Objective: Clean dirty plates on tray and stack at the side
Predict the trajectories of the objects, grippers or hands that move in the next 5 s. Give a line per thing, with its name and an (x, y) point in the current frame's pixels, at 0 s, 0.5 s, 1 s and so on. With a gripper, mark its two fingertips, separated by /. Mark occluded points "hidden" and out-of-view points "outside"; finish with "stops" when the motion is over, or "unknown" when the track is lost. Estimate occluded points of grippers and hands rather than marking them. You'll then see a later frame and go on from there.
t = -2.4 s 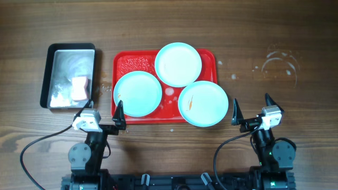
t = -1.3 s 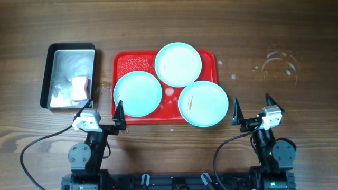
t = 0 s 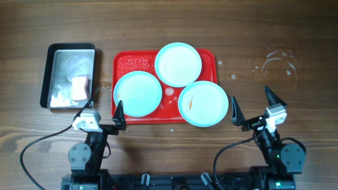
pink sponge: (80, 88) (80, 88) (80, 88) (80, 88) (80, 88) (82, 89) (83, 88) (82, 70) (78, 64) (81, 66) (83, 68)
robot's left gripper: (92, 100)/(119, 102) (96, 99)/(123, 103) (79, 75)/(111, 76) (55, 66)/(84, 56) (62, 73)/(84, 64) (71, 87)/(91, 83) (83, 89)/(85, 88) (76, 62)/(80, 60) (70, 61)/(87, 53) (73, 62)/(86, 58) (82, 65)/(82, 65)
robot's right gripper: (234, 97)/(265, 87) (236, 96)/(268, 85) (233, 75)/(264, 61) (171, 66)/(187, 53) (164, 83)/(188, 78) (168, 80)/(192, 76) (168, 80)/(192, 76) (167, 78)/(191, 74) (166, 77)/(190, 73) stops

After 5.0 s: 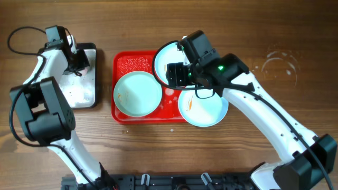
pink sponge: (83, 68) (83, 66) (83, 64) (78, 69) (117, 82) (143, 90) (133, 92) (130, 95) hidden hidden (129, 106)
robot's left gripper: (82, 65)/(82, 65) (84, 71)/(84, 70) (83, 64)/(83, 64) (76, 68)/(76, 68) (122, 70)/(122, 70) (147, 100)/(147, 100) (132, 86)/(133, 86) (127, 93)/(127, 93) (133, 103)/(133, 103) (115, 101)/(115, 101) (126, 98)/(126, 98)
robot's right gripper: (167, 76)/(188, 73) (166, 94)/(174, 94) (156, 98)/(161, 99) (158, 98)/(158, 98) stops

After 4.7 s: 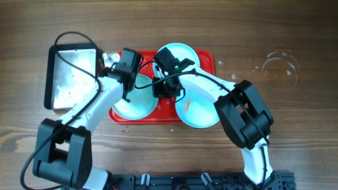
pink sponge: hidden (129, 106) (128, 113) (120, 98) (122, 92) (125, 83) (130, 84) (135, 85) (130, 91) (117, 93) (121, 89)
pale green plate: (134, 97) (135, 99) (134, 98) (133, 89) (136, 86) (135, 88) (138, 86) (140, 84) (137, 90) (134, 91) (137, 85)
robot's left gripper: (113, 83)/(113, 83) (128, 105)/(128, 105) (129, 115)/(129, 115) (114, 91)/(114, 91) (122, 93)/(122, 93) (121, 81)/(121, 81) (120, 87)/(120, 87) (137, 83)/(137, 83) (131, 94)/(131, 94) (113, 95)/(113, 95) (122, 87)/(122, 87)
robot's right gripper: (156, 96)/(156, 96) (156, 97)/(157, 97) (156, 97)/(156, 97) (153, 95)/(154, 95) (157, 91)/(157, 91) (158, 90)/(158, 91) (158, 90)/(158, 90) (161, 89)/(161, 89) (155, 92)/(156, 92) (155, 93)/(155, 93) (158, 90)/(158, 90)

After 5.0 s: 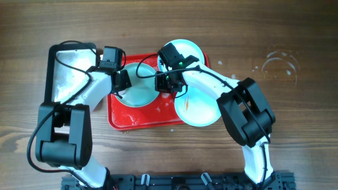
pink sponge: (121, 89) hidden hidden hidden (127, 91) (115, 92) (106, 92) (109, 91) (113, 90) (101, 85) (84, 79)
pale green plate: (137, 85) (135, 87) (133, 89) (135, 88) (138, 88) (151, 74) (162, 60) (160, 61) (158, 61) (156, 56) (153, 50)
robot's left gripper: (121, 87)/(122, 87) (144, 92)/(144, 92) (117, 91)/(117, 91) (118, 90)/(118, 90) (144, 96)/(144, 96) (109, 87)/(110, 87) (104, 100)/(104, 100) (113, 95)/(113, 95) (112, 92)/(112, 92) (114, 87)/(114, 87) (71, 71)/(71, 71)
robot's right gripper: (158, 90)/(158, 90) (161, 89)/(161, 89) (155, 92)/(155, 92) (156, 92)/(156, 92) (161, 90)/(161, 90) (167, 83)/(167, 83) (197, 40)/(197, 40) (180, 53)/(180, 53) (177, 56)/(178, 56) (181, 59)/(182, 59) (173, 51)/(173, 51)

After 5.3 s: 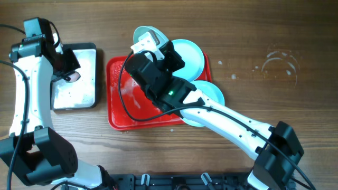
pink sponge: (73, 75) (73, 75) (73, 75) (73, 76) (73, 77) (75, 77) (78, 77) (81, 76) (83, 76) (85, 76) (86, 76)
pale green plate: (152, 45) (148, 38) (152, 50) (162, 50) (225, 38) (274, 45) (277, 52) (279, 60) (281, 65) stops
light blue plate: (181, 61) (181, 61) (181, 61) (181, 61) (181, 61) (181, 61) (181, 61) (181, 61) (180, 62) (176, 64) (172, 66)
robot's left gripper: (71, 70)/(71, 70) (71, 70)/(71, 70) (71, 71)/(71, 70) (72, 71)/(72, 71) (72, 72)/(72, 72) (73, 72)/(73, 72) (73, 73)/(73, 73) (73, 73)/(73, 73) (86, 70)/(87, 70) stops
robot's right gripper: (170, 42)/(170, 42) (165, 33)/(165, 33) (161, 40)/(161, 40) (174, 43)/(174, 43) (266, 29)/(266, 29) (301, 57)/(302, 57) (305, 73)/(305, 73) (298, 70)/(307, 79) (217, 40)/(227, 43) (165, 65)/(170, 64) (166, 74)/(170, 74)

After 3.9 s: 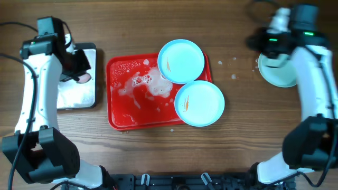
pink sponge: (83, 76) (84, 76) (86, 76) (87, 75) (88, 75) (95, 78) (100, 79) (114, 78) (133, 82) (143, 84) (149, 84)
light blue plate: (181, 61) (177, 63) (173, 66) (166, 71) (155, 83) (155, 83) (151, 81) (147, 80) (146, 81) (148, 81) (150, 79)
robot's left gripper: (83, 71)/(83, 71) (87, 70)/(87, 70) (87, 70)/(87, 70) (87, 70)/(87, 70) (87, 70)/(87, 70) (99, 76)/(99, 75) (100, 74)/(100, 74) (108, 74)/(109, 74) (139, 78)/(139, 78) (130, 86)/(130, 86) (142, 84)/(142, 84)
robot's right gripper: (240, 41)/(250, 45) (165, 61)/(171, 61) (166, 73)/(170, 73) (150, 87)/(154, 86) (144, 93)/(150, 91) (177, 68)/(184, 68) (170, 79)/(174, 80) (168, 82)/(168, 82) (168, 82)/(168, 82) (168, 83)/(168, 83) (172, 81)/(172, 81)

